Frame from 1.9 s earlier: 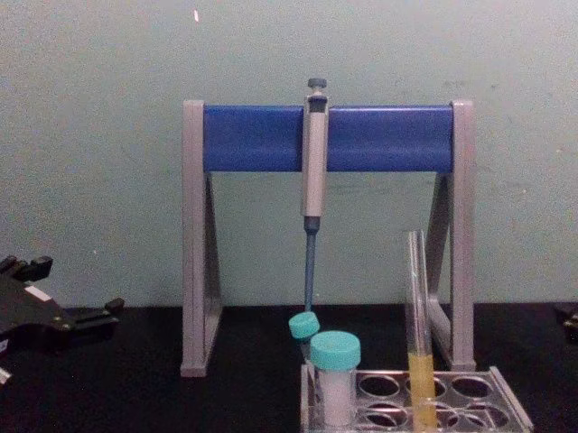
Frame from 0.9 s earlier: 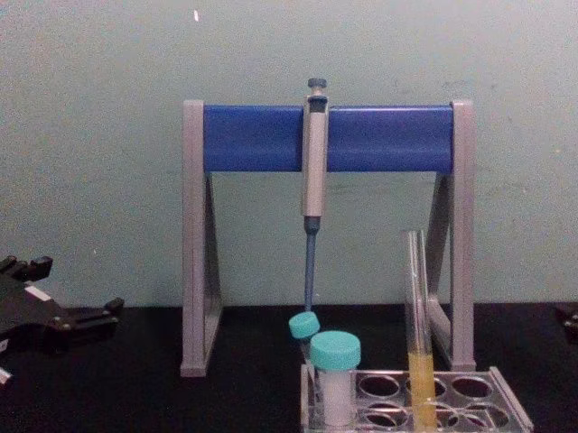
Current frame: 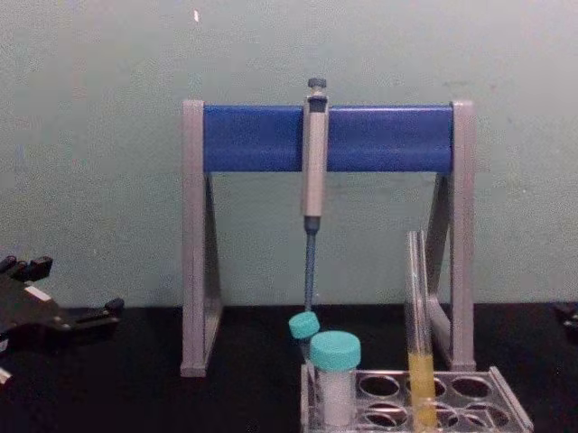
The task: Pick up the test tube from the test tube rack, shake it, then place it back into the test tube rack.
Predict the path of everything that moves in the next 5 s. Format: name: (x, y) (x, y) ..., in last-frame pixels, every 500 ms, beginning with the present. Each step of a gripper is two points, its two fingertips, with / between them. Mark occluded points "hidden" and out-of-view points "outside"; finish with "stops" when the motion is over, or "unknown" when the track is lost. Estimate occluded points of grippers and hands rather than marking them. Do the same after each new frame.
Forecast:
robot's right gripper: (562, 310)/outside (562, 310)/outside (540, 309)/outside (482, 309)/(547, 277) (438, 307)/(496, 278) (411, 309)/(462, 280) (390, 309)/(439, 282) (386, 311)/(434, 284) (389, 307)/(429, 285) (402, 301)/(420, 291) (407, 299)/(418, 292)

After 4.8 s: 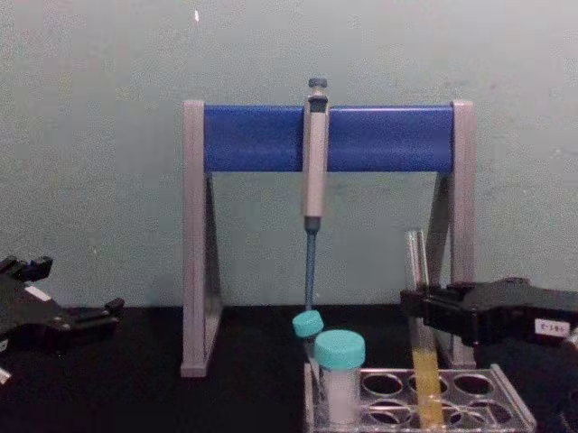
glass test tube with yellow liquid: (423, 338) (424, 330) (431, 295) (438, 229) (426, 217) (440, 229) (469, 249) (436, 238) (423, 221) (448, 218) (462, 225)
robot's right gripper: (407, 299)/(418, 292) (409, 291)/(421, 285) (420, 258)/(432, 251) (432, 190)/(445, 185) (414, 175)/(426, 170) (445, 175)/(458, 170) (464, 203)/(476, 197) (405, 194)/(416, 188) (416, 180)/(428, 175) (438, 177)/(450, 173) (463, 179)/(476, 173)

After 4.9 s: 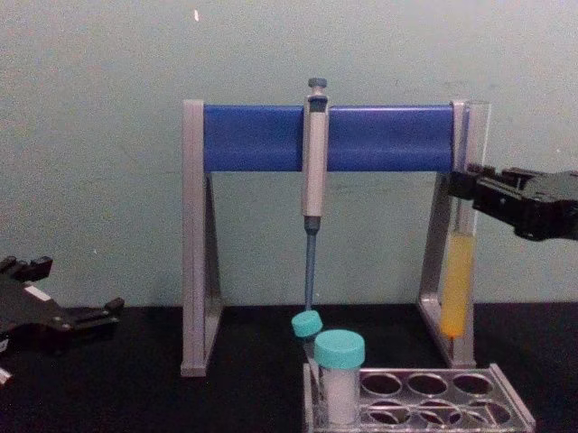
glass test tube with yellow liquid: (463, 219) (454, 246) (429, 242) (424, 226) (435, 222) (441, 225) (435, 235) (430, 245) (424, 230) (426, 222) (434, 219)
robot's right gripper: (457, 178)/(470, 173) (464, 205)/(476, 198) (410, 197)/(421, 190) (418, 183)/(429, 178) (426, 183)/(438, 178) (443, 182)/(455, 177) (485, 192)/(497, 186) (421, 199)/(434, 193) (397, 187)/(408, 182) (425, 182)/(437, 177) (425, 178)/(437, 174)

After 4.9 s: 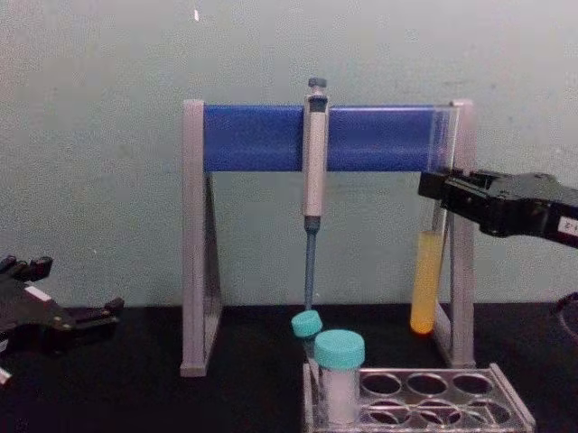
glass test tube with yellow liquid: (433, 220) (437, 216) (444, 228) (448, 257) (443, 269) (435, 290) (433, 318) (428, 325) (423, 333) (418, 340) (416, 340)
robot's right gripper: (426, 179)/(438, 175) (425, 172)/(437, 167) (437, 187)/(450, 181) (439, 214)/(452, 208) (434, 225)/(446, 219) (426, 247)/(438, 240) (426, 276)/(437, 269) (425, 300)/(436, 293) (425, 303)/(437, 296) (418, 306)/(440, 293) (407, 313)/(450, 287)

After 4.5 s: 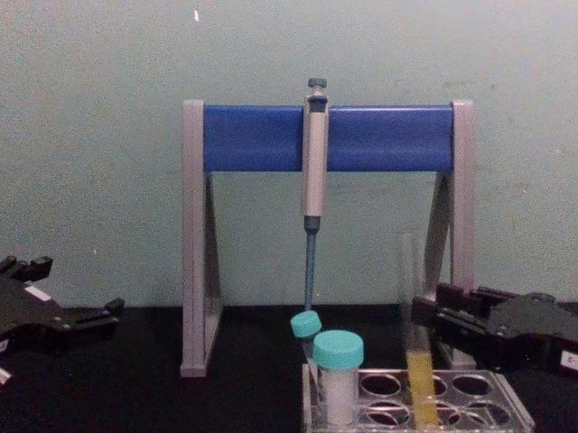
robot's right gripper: (418, 306)/(440, 293) (407, 313)/(450, 287) (421, 302)/(473, 273) (544, 286)/outside (542, 367)/outside (524, 391)/outside stops

